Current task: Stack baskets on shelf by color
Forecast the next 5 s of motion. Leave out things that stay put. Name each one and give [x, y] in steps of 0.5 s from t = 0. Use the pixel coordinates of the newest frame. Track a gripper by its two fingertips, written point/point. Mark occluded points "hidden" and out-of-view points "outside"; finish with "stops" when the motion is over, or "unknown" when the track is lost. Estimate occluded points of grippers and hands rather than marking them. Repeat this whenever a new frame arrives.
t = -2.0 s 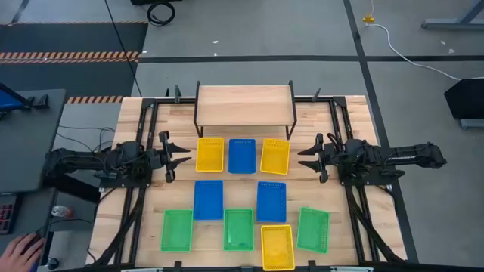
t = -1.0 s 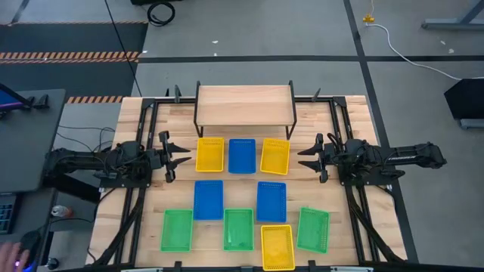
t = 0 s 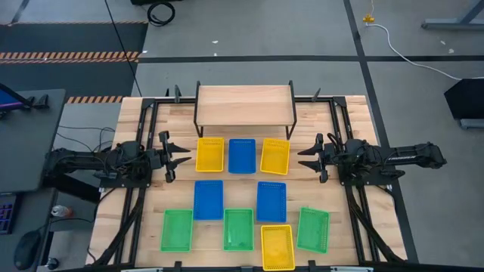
yellow plastic basket: [210, 154] [210, 154] [210, 154] [210, 154] [210, 154] [210, 154] [210, 154] [211, 154] [213, 153] [218, 144] [217, 104]
robot's left gripper: [191, 152]/[192, 158] [191, 152]/[192, 158] [191, 152]/[192, 158] [191, 151]/[191, 157] [195, 153]/[195, 159] [210, 159]/[211, 170] [209, 167]/[209, 178] [206, 167]/[206, 172] [210, 168]/[211, 169] [213, 158]/[213, 158] [212, 121]/[212, 121]
robot's right gripper: [298, 162]/[297, 154] [298, 162]/[297, 154] [298, 162]/[297, 154] [298, 162]/[297, 154] [298, 160]/[298, 152] [299, 149]/[300, 141] [298, 150]/[299, 142] stops

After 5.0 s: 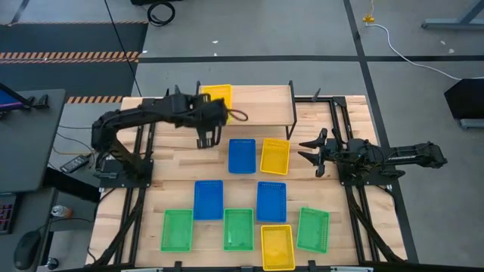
blue plastic basket: [242, 156] [242, 156] [242, 156] [242, 156] [242, 156] [242, 154] [244, 147] [245, 144] [246, 144] [244, 149] [252, 150]
robot's left gripper: [212, 121]/[212, 121] [212, 117]/[212, 118] [208, 116]/[208, 120] [209, 111]/[209, 116] [237, 152]/[237, 158] [241, 169]/[242, 174] [240, 171]/[240, 180] [247, 167]/[247, 175] [239, 154]/[238, 162] [242, 167]/[242, 168] [246, 171]/[246, 171]

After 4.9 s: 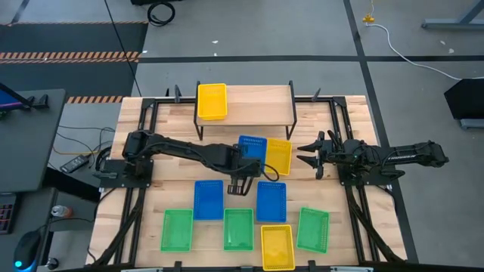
blue plastic basket: [251, 155] [253, 129] [245, 105] stops
robot's left gripper: [245, 172]/[245, 172] [250, 143]/[250, 144] [241, 121]/[241, 122] [240, 119]/[240, 120] [240, 113]/[241, 118] [241, 115]/[242, 120] [241, 115]/[242, 120] [252, 122]/[252, 128] [259, 172]/[259, 177] [243, 211]/[242, 217] [238, 217]/[238, 222]

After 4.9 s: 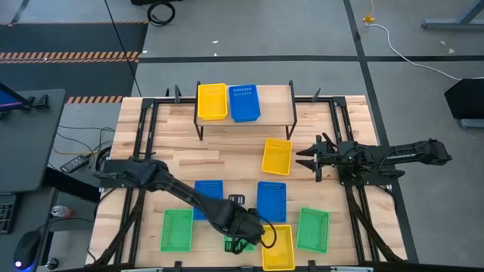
green plastic basket: [239, 230] [239, 230] [240, 219] [241, 196] [240, 170] [239, 170] [239, 170] [238, 168] [258, 167] [276, 132] [277, 119]
robot's left gripper: [240, 221]/[240, 227] [239, 210]/[239, 215] [241, 206]/[241, 212] [241, 182]/[240, 187] [241, 158]/[242, 162] [243, 184]/[244, 189] [242, 182]/[244, 190] [238, 183]/[239, 186] [258, 185]/[258, 185] [275, 150]/[275, 150] [280, 128]/[280, 128]

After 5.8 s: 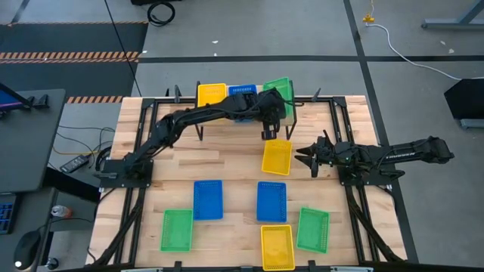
robot's left gripper: [278, 118]/[278, 118] [279, 115]/[279, 118] [279, 115]/[280, 120] [272, 108]/[272, 113] [254, 113]/[254, 115] [227, 109]/[228, 110] [210, 98]/[211, 100] [197, 103]/[198, 104] [198, 113]/[199, 114] stops
robot's right gripper: [294, 156]/[296, 151] [294, 156]/[296, 151] [294, 156]/[296, 151] [294, 154]/[296, 149] [294, 155]/[296, 151] [292, 152]/[294, 146] [286, 131]/[289, 124] [278, 119]/[281, 111] [280, 122]/[282, 115] [274, 121]/[277, 114] [271, 119]/[276, 113]

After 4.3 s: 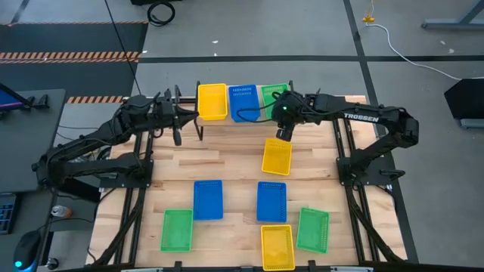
robot's right gripper: [277, 122]/[279, 115] [272, 121]/[276, 115] [271, 118]/[276, 113] [270, 119]/[275, 115] [260, 121]/[264, 115] [254, 119]/[257, 111] [243, 122]/[245, 114] [240, 123]/[242, 116] [242, 120]/[246, 114] stops

